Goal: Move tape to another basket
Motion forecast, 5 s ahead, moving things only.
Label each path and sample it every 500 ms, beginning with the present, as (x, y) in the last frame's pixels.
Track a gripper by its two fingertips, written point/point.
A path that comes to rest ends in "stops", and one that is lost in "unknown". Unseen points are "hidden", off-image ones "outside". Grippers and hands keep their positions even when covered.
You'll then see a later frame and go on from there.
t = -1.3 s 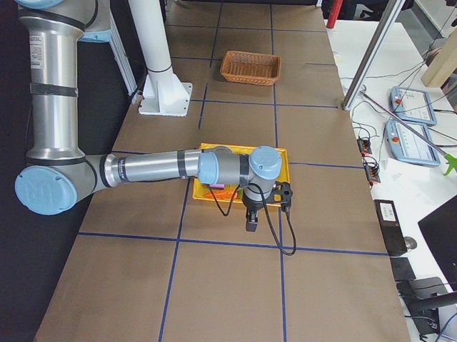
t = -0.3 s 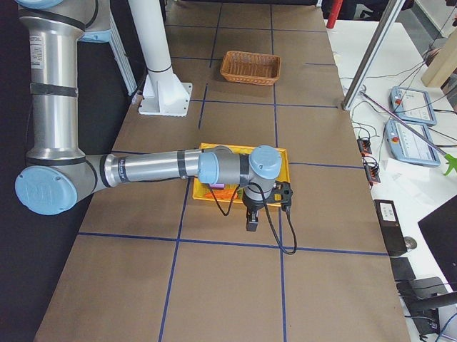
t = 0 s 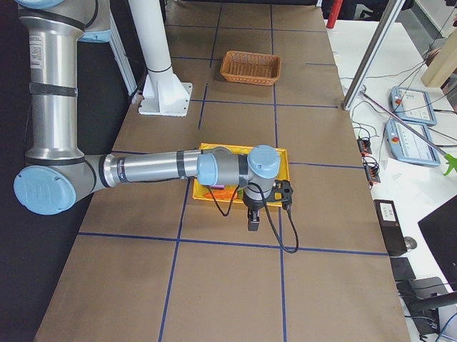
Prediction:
yellow tape roll: hidden hidden hidden (257, 187) (257, 187) (257, 187) (257, 187) (257, 187) (262, 167) (266, 135) (254, 106)
robot's left gripper: outside outside outside outside outside outside outside outside outside outside (271, 8)/(273, 8)
robot's right gripper: (251, 203)/(251, 226) (251, 198)/(253, 221) (255, 182)/(261, 202) (261, 179)/(269, 197) (260, 183)/(268, 199) (258, 185)/(265, 198) (256, 188)/(263, 200) (259, 193)/(261, 197) (268, 175)/(269, 179) (266, 136)/(266, 140) (251, 111)/(251, 115)

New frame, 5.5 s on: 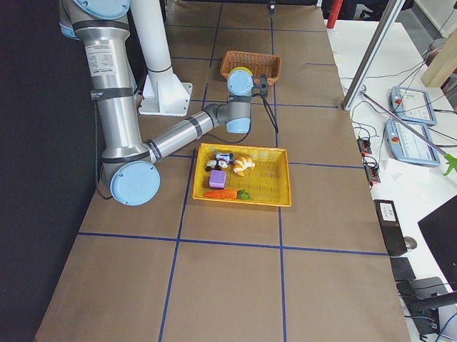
yellow tape roll: (241, 75) (237, 58) (232, 42) (228, 25) (226, 21) (225, 19) (224, 18) (224, 16) (228, 19) (234, 24) (241, 30)
robot's left gripper: (270, 17)/(271, 15) (261, 27)/(264, 18) (248, 21)/(252, 4) (239, 16)/outside (230, 16)/outside (226, 14)/outside (225, 12)/outside (227, 5)/(228, 3) (227, 1)/(227, 1) (233, 3)/(233, 2) (245, 25)/(245, 25)
robot's right gripper: (241, 91)/(241, 95) (235, 72)/(235, 76) (227, 50)/(227, 54) (226, 34)/(226, 38) (226, 30)/(226, 34) (224, 28)/(224, 32) (222, 27)/(222, 32) (223, 25)/(222, 34) (224, 22)/(221, 42) (226, 31)/(224, 51) (241, 46)/(238, 66)

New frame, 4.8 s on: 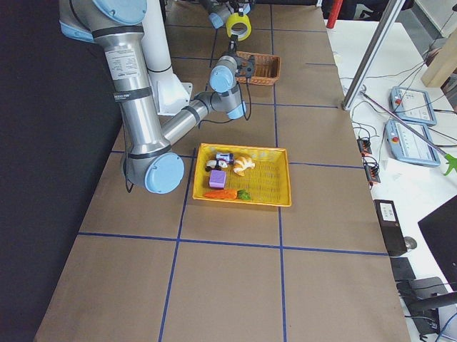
yellow tape roll: (239, 27) (245, 37) (252, 46) (251, 55) (248, 61) (248, 64) (247, 67) stops
robot's left gripper: (240, 17)/(240, 16) (252, 38)/(252, 38) (256, 48)/(256, 48) (253, 53)/(253, 53) (250, 65)/(250, 65) (249, 69)/(249, 69) (247, 70)/(248, 71) (248, 66)/(251, 70) (260, 44)/(262, 50) (269, 15)/(268, 21) outside
robot's right gripper: (235, 40)/(232, 60) (252, 57)/(249, 77) (260, 77)/(257, 98) (261, 85)/(258, 106) (262, 87)/(258, 108) (262, 89)/(258, 109) (261, 89)/(258, 109) (262, 89)/(258, 109) (273, 99)/(269, 120) (276, 119)/(275, 140) (261, 161)/(265, 183)

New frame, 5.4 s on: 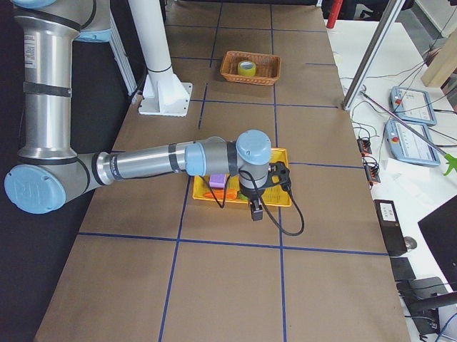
robot's right gripper: (248, 194)/(255, 218) (241, 219)/(247, 244) (240, 217)/(245, 242) (240, 215)/(245, 239) (240, 216)/(244, 240) (239, 216)/(244, 240) (239, 215)/(244, 239) (240, 215)/(245, 238) (240, 214)/(245, 238) stops

